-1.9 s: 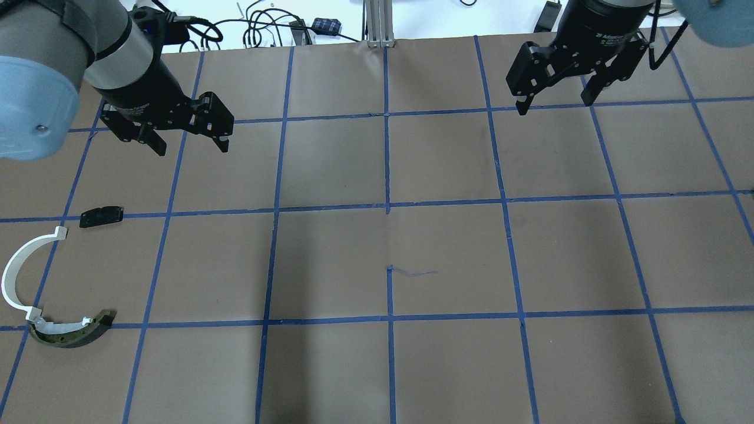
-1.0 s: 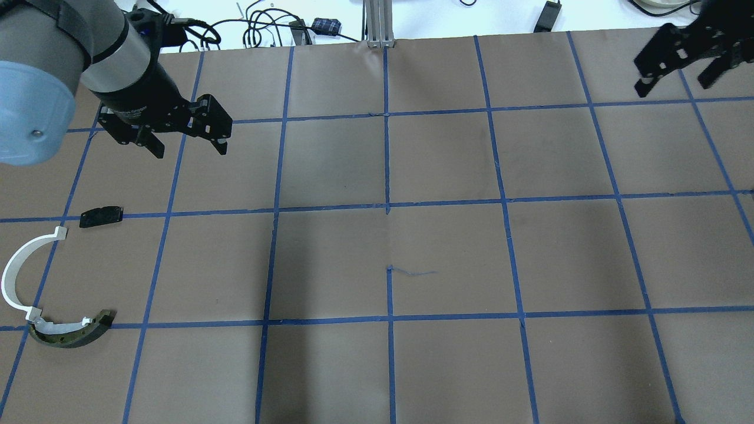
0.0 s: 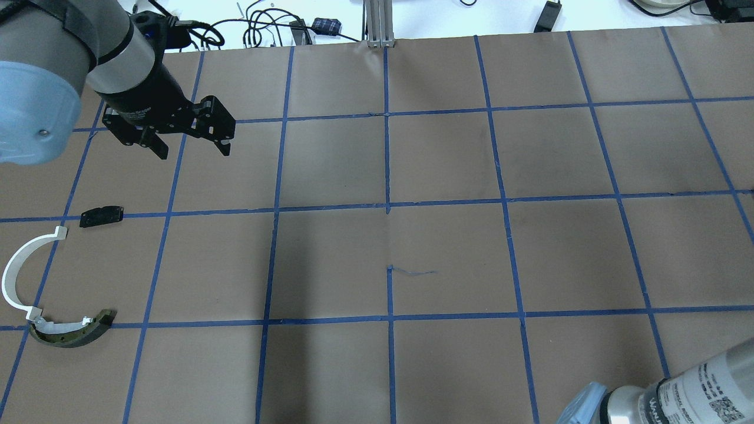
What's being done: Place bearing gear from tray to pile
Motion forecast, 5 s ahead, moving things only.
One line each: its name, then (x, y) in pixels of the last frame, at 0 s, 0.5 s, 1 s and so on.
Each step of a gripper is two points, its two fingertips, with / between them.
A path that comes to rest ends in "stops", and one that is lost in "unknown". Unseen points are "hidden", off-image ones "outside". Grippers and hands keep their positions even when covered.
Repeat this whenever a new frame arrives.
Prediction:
small black bearing gear: hidden hidden hidden hidden hidden hidden hidden hidden (633, 129) (487, 162) (388, 202)
robot's right gripper: outside outside outside outside outside outside outside outside (633, 125)/(644, 122) (418, 178)/(429, 178) (356, 231)/(368, 233)

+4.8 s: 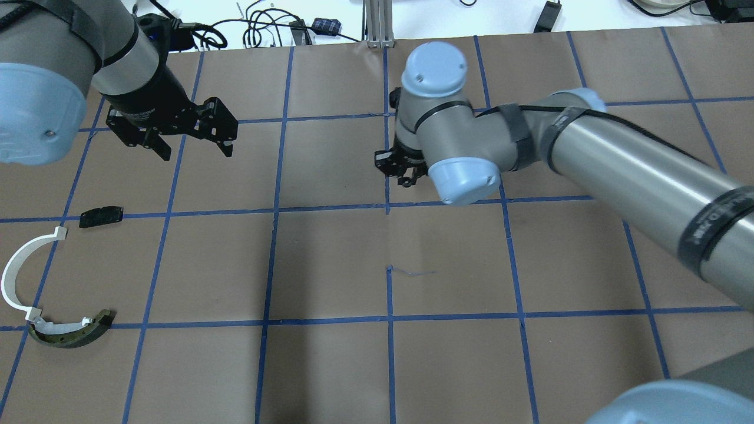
small black bearing gear: (405, 181) (366, 228) (352, 245) (352, 245) (352, 245) (352, 245) (352, 245) (352, 245) (336, 229) (299, 206) (196, 191)
robot's left gripper: (176, 162)/(231, 157) (181, 170)/(235, 165) (218, 183)/(267, 179) (294, 204)/(338, 205) (331, 229)/(373, 229) (336, 238)/(376, 239) (338, 242)/(374, 243) (347, 251)/(364, 251) (347, 246)/(360, 246) (299, 211)/(313, 211) (191, 193)/(205, 190)
robot's right gripper: (369, 214)/(380, 214) (360, 222)/(381, 225) (481, 141)/(526, 141) (686, 139)/(733, 131) outside outside outside outside outside outside outside

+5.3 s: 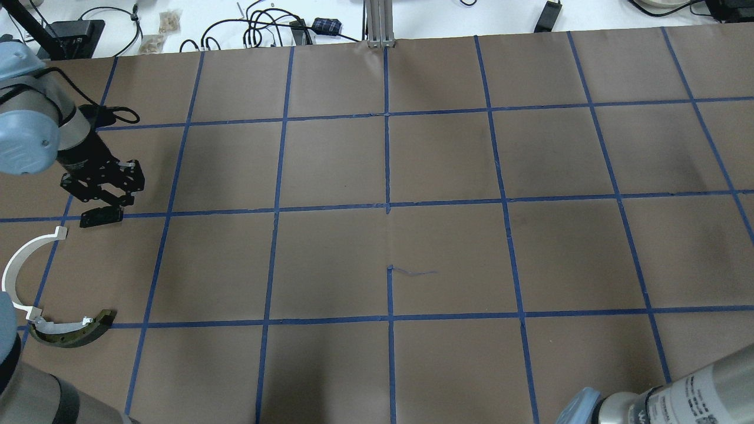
small black bearing gear: (121, 201) (69, 234) (66, 253) (72, 259) (75, 261) (75, 261) (75, 261) (75, 261) hidden hidden hidden
small black bearing gear: hidden (604, 142) (437, 167) (367, 209) (357, 225) stops
robot's left gripper: (124, 211)/(138, 208) (65, 251)/(78, 248) (68, 265)/(80, 263) (72, 269)/(86, 267) (63, 259)/(90, 256) (107, 195)/(148, 195) (225, 178)/(267, 176) (311, 200)/(353, 198) (332, 221)/(373, 218) (337, 227)/(373, 224) (349, 230)/(365, 229)
robot's right gripper: outside (603, 125)/(614, 123) (430, 163)/(441, 163) (364, 213)/(374, 214) (385, 192)/(417, 197) (495, 123)/(548, 121) (532, 111)/(597, 104) (526, 88)/(590, 81) (524, 96)/(589, 89) stops

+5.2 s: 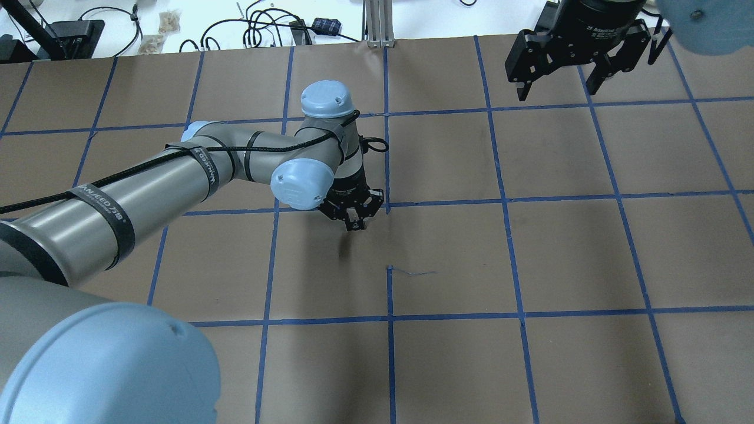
small black bearing gear: (357, 225) (285, 188) (163, 183) (108, 221) (80, 257) (84, 260) stops
robot's left gripper: (352, 229)/(364, 228) (305, 192)/(315, 190) (160, 187)/(171, 186) (79, 238)/(90, 236) (80, 269)/(90, 266) (82, 271)/(92, 268) (80, 271)/(94, 267) (64, 262)/(100, 251) (84, 175)/(130, 173) (128, 130)/(181, 134) (153, 151)/(209, 150)

